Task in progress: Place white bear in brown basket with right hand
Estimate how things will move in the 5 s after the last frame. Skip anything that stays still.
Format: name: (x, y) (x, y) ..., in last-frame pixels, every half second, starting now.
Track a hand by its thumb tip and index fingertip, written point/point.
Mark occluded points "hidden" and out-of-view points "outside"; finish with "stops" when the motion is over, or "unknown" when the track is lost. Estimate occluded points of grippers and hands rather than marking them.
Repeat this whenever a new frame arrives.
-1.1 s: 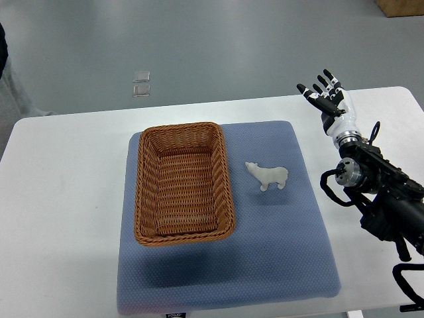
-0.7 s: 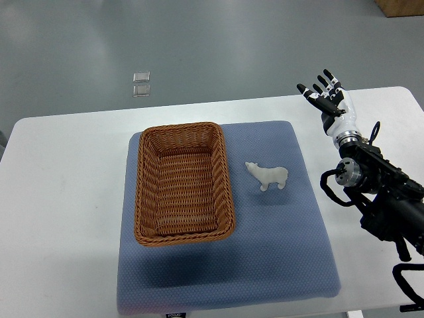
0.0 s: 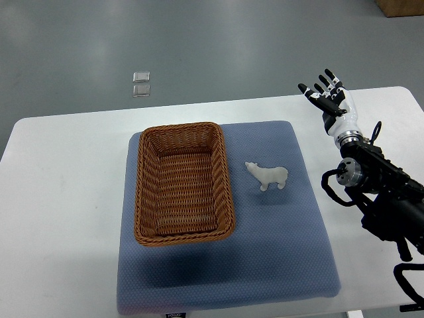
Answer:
white toy bear: (267, 176) (267, 176) (267, 176) (267, 176) (267, 176) (267, 176) (267, 176) (267, 176) (267, 176) (267, 176) (267, 163)
five-fingered robot hand: (299, 85)/(326, 70) (302, 84)/(329, 68) (305, 82)/(333, 66) (305, 76)/(333, 55) (267, 112)/(264, 63) (305, 153)/(270, 118) (289, 167)/(251, 135) (279, 188)/(244, 155) (275, 191)/(245, 161) (274, 189)/(248, 161) (271, 175)/(251, 150)

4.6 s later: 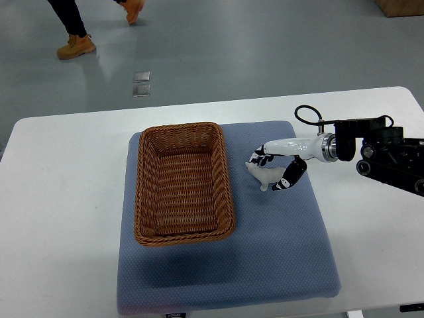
white toy bear: (267, 176) (267, 158) (266, 140) (229, 157) (186, 179) (177, 187) (177, 192) stops
five-fingered robot hand: (273, 189)/(250, 162) (271, 169)/(252, 145) (269, 150)/(254, 128) (233, 167)/(216, 146) (193, 189)/(173, 170) (185, 196)/(165, 177) (183, 201)/(162, 183) (192, 197)/(157, 171) (216, 128)/(194, 85) (256, 83)/(264, 41) (268, 90)/(285, 56)

